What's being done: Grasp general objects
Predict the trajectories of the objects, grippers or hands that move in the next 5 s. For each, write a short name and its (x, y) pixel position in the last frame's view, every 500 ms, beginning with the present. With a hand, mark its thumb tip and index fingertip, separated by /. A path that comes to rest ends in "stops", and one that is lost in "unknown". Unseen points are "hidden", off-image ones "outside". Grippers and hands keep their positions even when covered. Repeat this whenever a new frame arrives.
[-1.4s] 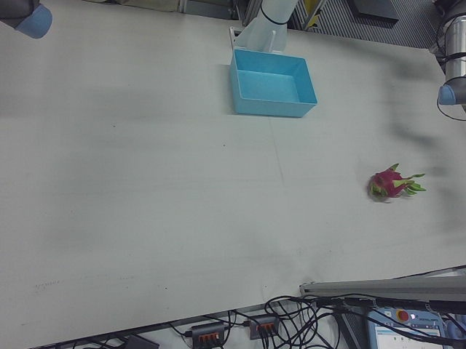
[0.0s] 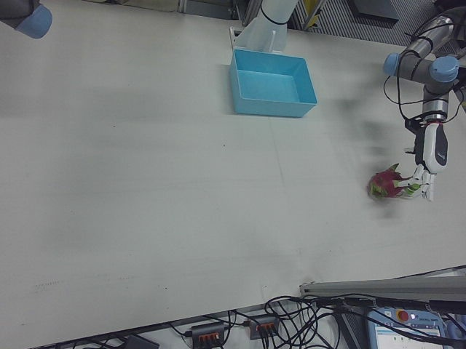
pink dragon fruit: (392, 184) (392, 184) (392, 184) (392, 184) (392, 184) (392, 183) (394, 181) (395, 179) (396, 178) (391, 171) (383, 160)
white five-fingered robot hand: (406, 151)/(398, 185) (402, 152)/(395, 187) (398, 154)/(392, 190) (393, 156)/(386, 190) (387, 159)/(378, 190) (384, 160)/(375, 187) (384, 160)/(378, 182) (385, 160)/(380, 178) (386, 158)/(381, 175) (383, 151)/(378, 165) (379, 140)/(372, 151)

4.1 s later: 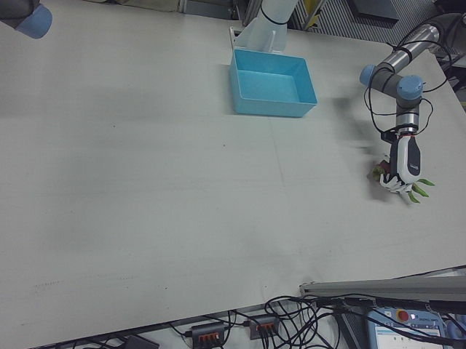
pink dragon fruit: (397, 178) (389, 168) (381, 157) (369, 142) (350, 118) (328, 93) (303, 67) (289, 49) (287, 48) (288, 52) (283, 67)
white five-fingered robot hand: (386, 158)/(382, 175) (382, 148)/(376, 161) (378, 138)/(371, 147) (370, 122)/(363, 127) (356, 97)/(350, 98) (338, 70)/(331, 70) (318, 43)/(305, 41) (305, 25)/(289, 21) stops

